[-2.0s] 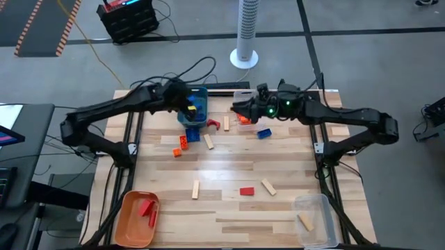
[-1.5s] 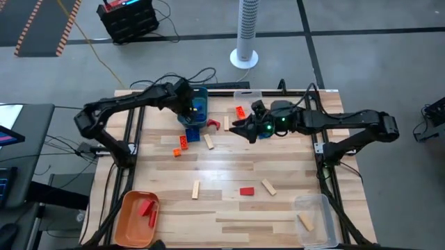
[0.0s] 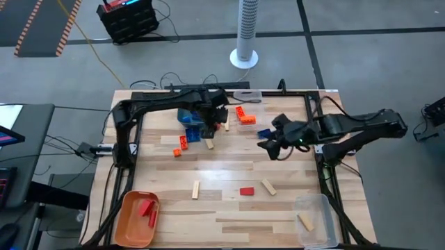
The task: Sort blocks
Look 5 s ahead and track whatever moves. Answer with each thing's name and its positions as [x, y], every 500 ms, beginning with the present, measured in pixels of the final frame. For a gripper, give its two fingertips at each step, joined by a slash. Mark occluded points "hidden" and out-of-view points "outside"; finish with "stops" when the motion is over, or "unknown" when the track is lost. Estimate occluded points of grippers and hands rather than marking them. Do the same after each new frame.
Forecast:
red arch block: [213, 124] [213, 124] [213, 124] [214, 125] [214, 132] [213, 142] hidden hidden hidden [147, 206] [147, 206]
robot's left gripper: [217, 123]/[216, 131] [217, 119]/[215, 127] [217, 120]/[216, 128] [216, 127]/[215, 129] [224, 124]/[224, 125] [193, 165]/[193, 167] [145, 196]/[146, 197] [141, 201]/[142, 202] [139, 202]/[144, 207] [154, 169]/[159, 174] [171, 150]/[175, 159]
robot's right gripper: [257, 144]/[264, 137] [263, 151]/[270, 144] [262, 150]/[269, 144] [262, 149]/[269, 143] [271, 139]/[278, 132] [270, 131]/[276, 123] [254, 124]/[260, 115] [250, 127]/[255, 118] [250, 127]/[255, 118] [246, 127]/[252, 119] [246, 138]/[251, 129]

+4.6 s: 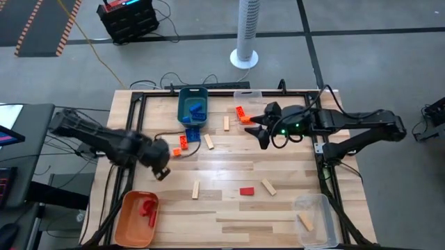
small orange brick: [177, 152] hidden hidden hidden hidden [210, 125] [219, 119] [226, 119] stops
robot's left gripper: [158, 162]/[163, 168] [172, 149]/[176, 159] [175, 146]/[176, 157] [176, 152]/[177, 158] [187, 147]/[190, 151] [216, 121]/[216, 125] [228, 120]/[228, 126] [231, 118]/[231, 124] stops
robot's right gripper: [245, 129]/[250, 120] [246, 139]/[251, 131] [246, 140]/[252, 132] [246, 139]/[252, 132] [253, 142]/[259, 133] [234, 129]/[236, 119] [226, 120]/[226, 110] [234, 118]/[235, 109] [234, 120]/[234, 110] [230, 124]/[230, 113] [224, 125]/[224, 115]

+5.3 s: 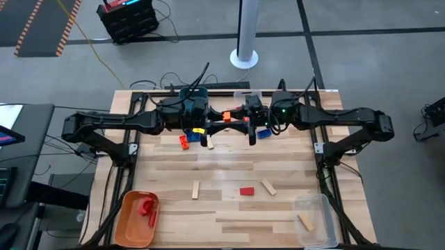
small orange brick: [227, 117] [226, 118] [227, 119] [227, 119] [228, 119] [228, 117] [243, 118] [247, 120] [250, 126] stops
robot's left gripper: [231, 120]/[232, 126] [231, 122]/[232, 128] [231, 124]/[232, 129] [231, 123]/[232, 129] [231, 123]/[232, 129] [226, 121]/[230, 131] [200, 139]/[205, 149] [182, 144]/[188, 155] [176, 146]/[187, 148] [183, 147]/[194, 146] [180, 143]/[191, 142]
robot's right gripper: [223, 123]/[223, 117] [223, 123]/[223, 118] [223, 125]/[223, 116] [223, 125]/[223, 116] [224, 124]/[224, 119] [225, 120]/[225, 117] [243, 112]/[245, 110] [244, 116]/[250, 112] [249, 107]/[255, 102] [248, 113]/[253, 107] [248, 117]/[253, 111]

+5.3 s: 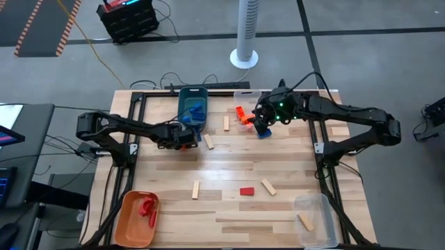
long orange brick: [184, 144] hidden [213, 129] [222, 123] [220, 119] [222, 118] [221, 117] hidden hidden [246, 110] [249, 109]
robot's left gripper: [179, 143]/[187, 143] [185, 143]/[190, 144] [217, 133]/[219, 135] [224, 123]/[224, 127] [224, 121]/[224, 126] [224, 120]/[224, 125] [223, 119]/[224, 124] [211, 116]/[216, 125] [187, 127]/[195, 134] [191, 132]/[199, 138] [190, 135]/[196, 143]
robot's right gripper: [247, 120]/[252, 113] [248, 119]/[253, 112] [241, 130]/[241, 120] [227, 116]/[227, 107] [217, 119]/[217, 110] [216, 121]/[215, 114] [215, 122]/[215, 118] [223, 115]/[224, 111] [246, 100]/[249, 98] [244, 106]/[247, 104] [241, 105]/[245, 103]

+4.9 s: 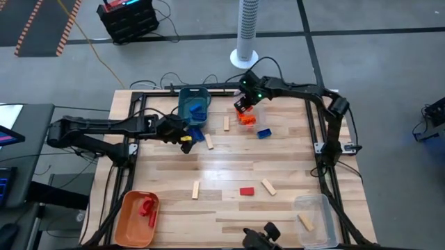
robot's left gripper: [190, 134]/[197, 141] [191, 138]/[198, 146] [197, 149]/[203, 159] [189, 136]/[200, 140] [192, 135]/[204, 136] [180, 133]/[191, 135] [170, 135]/[181, 140] [182, 142]/[193, 143] [181, 145]/[192, 146] [179, 141]/[190, 143] [182, 141]/[185, 142]
robot's right gripper: [242, 105]/[245, 102] [242, 101]/[249, 96] [243, 101]/[249, 93] [242, 120]/[247, 111] [240, 131]/[245, 121] [238, 131]/[244, 121] [238, 131]/[243, 120] [237, 126]/[242, 116] stops

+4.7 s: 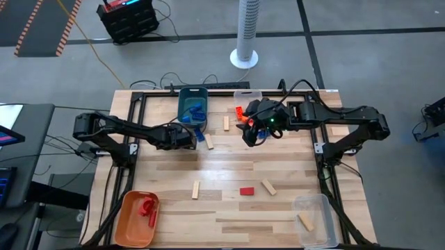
plain wooden block: [195, 190] [195, 190] [195, 190] [195, 190] [195, 190] [195, 190] [195, 190] [195, 190] [197, 182] [201, 170] [208, 155]
robot's left gripper: [179, 140]/[187, 141] [188, 147]/[191, 148] [191, 116]/[193, 116] [199, 112]/[202, 113] [196, 110]/[203, 115] [198, 149]/[200, 156] [189, 180]/[196, 185] [190, 185]/[202, 191] [190, 185]/[199, 190] [191, 183]/[194, 186] [209, 151]/[211, 154]
robot's right gripper: [237, 125]/[243, 116] [237, 124]/[243, 115] [236, 122]/[242, 113] [236, 123]/[242, 114] [236, 124]/[243, 115] [239, 127]/[245, 118] [239, 127]/[245, 117] [238, 132]/[243, 122] [238, 132]/[243, 122] [238, 132]/[243, 122] [252, 139]/[256, 129]

